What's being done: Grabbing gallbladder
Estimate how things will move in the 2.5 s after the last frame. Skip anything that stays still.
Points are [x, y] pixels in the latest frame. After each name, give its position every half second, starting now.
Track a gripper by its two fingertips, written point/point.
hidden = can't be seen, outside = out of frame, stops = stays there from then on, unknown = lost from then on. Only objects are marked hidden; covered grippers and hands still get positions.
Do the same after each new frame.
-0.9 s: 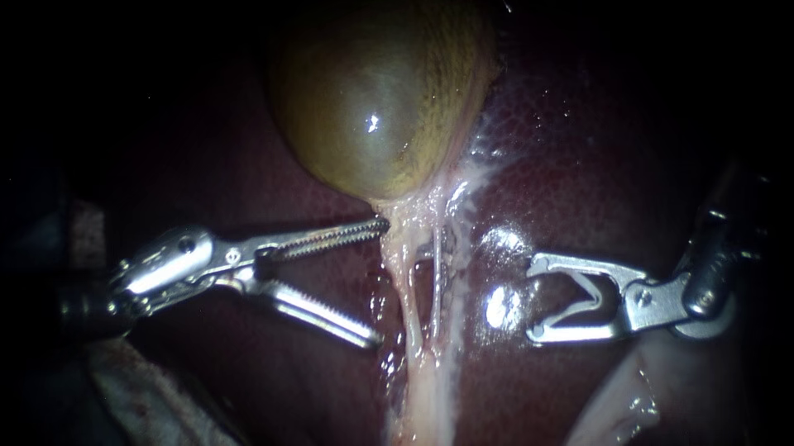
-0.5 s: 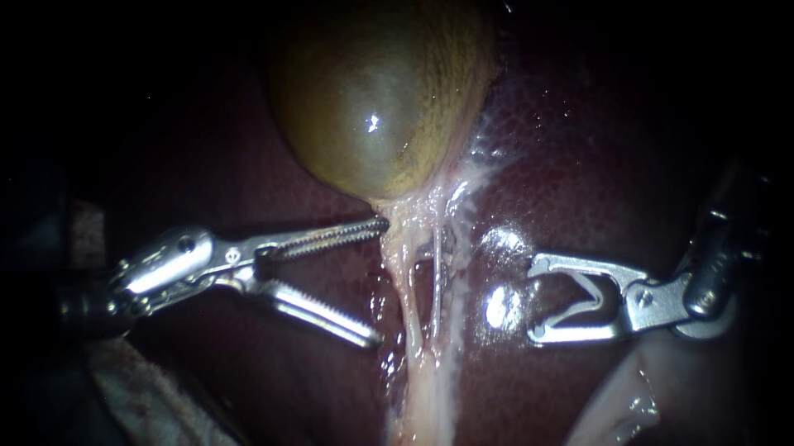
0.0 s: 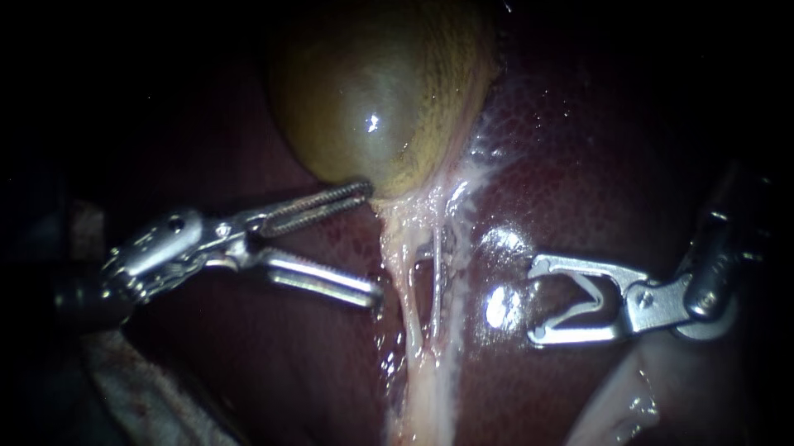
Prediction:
left gripper: [370, 188]/[380, 296] [351, 176]/[377, 256] [367, 198]/[394, 252] [376, 211]/[411, 245] [387, 211]/[418, 224] [402, 212]/[411, 217]

